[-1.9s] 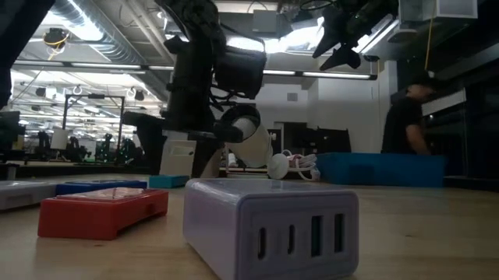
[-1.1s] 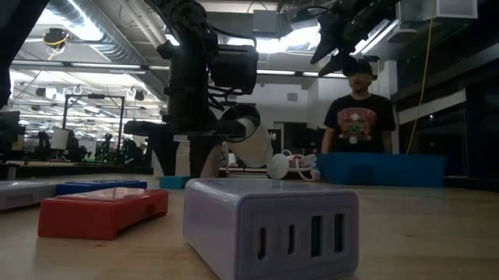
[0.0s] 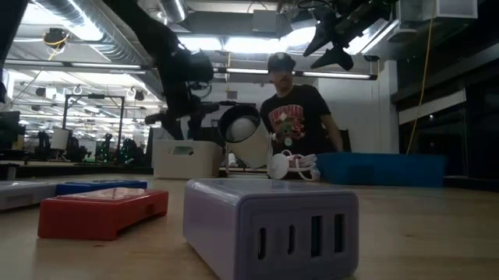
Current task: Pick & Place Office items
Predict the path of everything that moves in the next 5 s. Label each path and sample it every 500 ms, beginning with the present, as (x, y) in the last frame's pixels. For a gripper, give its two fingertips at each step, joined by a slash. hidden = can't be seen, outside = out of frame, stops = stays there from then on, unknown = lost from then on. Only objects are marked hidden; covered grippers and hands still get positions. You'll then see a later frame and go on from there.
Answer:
flat dark blue box: (101, 191) (101, 191) (101, 191) (101, 191) (101, 191) (94, 192) (133, 156) (200, 104) (198, 121) (192, 151) hidden
robot's left gripper: (186, 147)/(197, 145) (190, 141)/(209, 137) (162, 114)/(189, 109) (118, 148)/(163, 141) (92, 182)/(145, 179) (75, 212)/(130, 216) (116, 197)/(142, 197) (200, 95)/(215, 89) (196, 119)/(206, 117) (197, 155)/(211, 152) (192, 124)/(215, 117)
robot's right gripper: (304, 59)/(311, 71) (304, 59)/(311, 71) (294, 49)/(301, 63) (288, 42)/(295, 57) stops

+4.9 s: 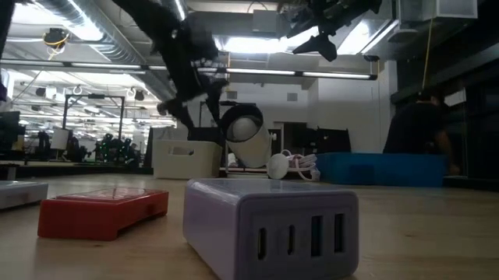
flat light grey box: (18, 194) (18, 194) (18, 194) (18, 194) (18, 194) (22, 198) (78, 170) (169, 122) (202, 118) hidden hidden
robot's left gripper: (196, 134)/(218, 127) (136, 94)/(169, 89) (22, 125)/(98, 122) outside/(75, 166) outside/(27, 175) outside/(32, 239) (16, 222)/(58, 223) (191, 105)/(208, 103) (211, 117)/(222, 114) (201, 145)/(212, 143) (216, 118)/(236, 108)
robot's right gripper: (288, 41)/(293, 56) (286, 39)/(292, 54) (284, 35)/(289, 51) (280, 28)/(285, 46) (283, 31)/(288, 49) (285, 34)/(290, 51) stops

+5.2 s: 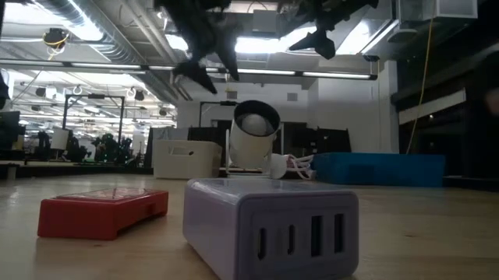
flat red box: (104, 212) (104, 212) (104, 212) (104, 212) (104, 212) (111, 215) (211, 132) (216, 120) (222, 107) (215, 117) (200, 143)
robot's left gripper: (217, 96)/(238, 84) (194, 73)/(228, 51) (187, 118)/(271, 90) (115, 97)/(213, 95) (68, 155)/(169, 163) (66, 231)/(147, 241) (186, 148)/(222, 146) (195, 74)/(212, 76) (216, 96)/(228, 96) (198, 130)/(208, 130) (195, 153)/(206, 151)
robot's right gripper: (284, 36)/(290, 52) (285, 33)/(289, 50) (286, 27)/(288, 45) (290, 28)/(291, 46) (290, 28)/(291, 47) (292, 28)/(293, 47) (291, 25)/(292, 45) (290, 26)/(291, 45) (290, 28)/(291, 47) (291, 29)/(292, 48) (290, 32)/(293, 50)

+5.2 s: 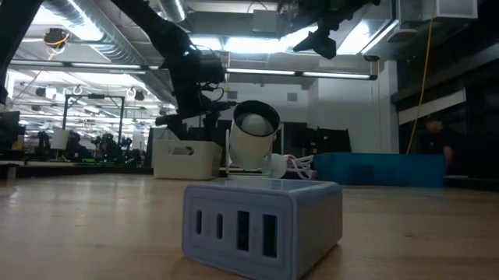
lavender USB charger: (262, 226) (262, 226) (262, 226) (262, 226) (262, 226) (262, 226) (262, 226) (274, 227) (289, 228) (303, 229) (298, 232)
robot's left gripper: (191, 151)/(211, 147) (211, 103)/(227, 90) (187, 38)/(197, 17) (171, 32)/(180, 8) (174, 28)/(179, 3) (177, 23)/outside (176, 26)/outside (167, 34)/(176, 7) (162, 37)/(170, 11) (163, 37)/(170, 10) (162, 36)/(167, 8)
robot's right gripper: (290, 36)/(294, 54) outside/(257, 10) outside/(209, 13) outside (36, 9)/(90, 46) (178, 4)/(259, 53) (246, 1)/(271, 77) (176, 60)/(231, 123) (198, 183)/(262, 204) (218, 138)/(274, 180) (248, 163)/(308, 195)

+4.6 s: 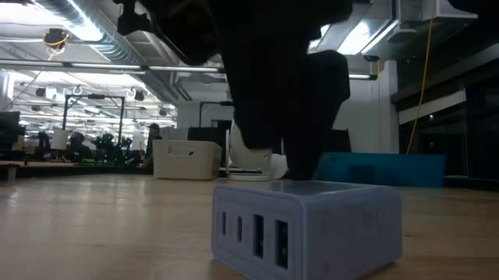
lavender USB charger: (306, 229) (296, 233) (286, 236) (393, 229) (472, 223) stops
robot's left gripper: (163, 35)/(170, 7) (161, 36)/(167, 8) (156, 41)/(161, 13) (158, 43)/(161, 17) (161, 50)/(164, 25) (167, 47)/(168, 24) (173, 43)/(174, 20) (175, 40)/(175, 15) (171, 50)/(181, 30) (173, 47)/(182, 25) (174, 46)/(182, 24)
robot's right gripper: (241, 148)/(287, 182) (198, 146)/(286, 194) (144, 243)/(294, 268) (168, 256)/(264, 257) (213, 220)/(253, 219) (299, 123)/(359, 125) (206, 3)/(319, 30) (369, 22)/(393, 65) (398, 45)/(336, 75) outside/(394, 115) outside/(411, 157)

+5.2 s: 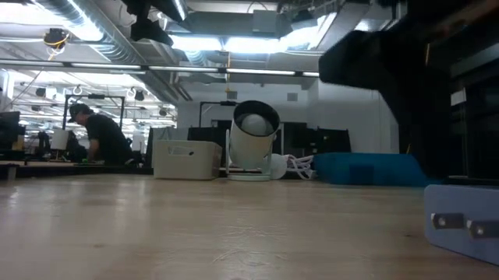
lavender USB charger: (476, 222) (476, 222) (460, 220) (322, 112) (311, 81) (323, 80) (345, 114) (364, 144) hidden hidden hidden
robot's left gripper: (174, 46)/(182, 24) (174, 46)/(181, 25) (174, 46)/(181, 25) (174, 46)/(181, 24) (175, 45)/(181, 24) (181, 42)/(187, 23) (182, 38)/(189, 21) (177, 42)/(185, 25) (176, 44)/(183, 27) (176, 44)/(184, 26) outside
robot's right gripper: outside/(424, 184) outside/(430, 233) outside/(416, 244) (296, 129)/(292, 135) (306, 88)/(314, 87) (310, 88)/(319, 88) (333, 116)/(345, 116) (353, 151)/(367, 150) (362, 163)/(376, 163) (358, 150)/(383, 150) (322, 39)/(334, 58)

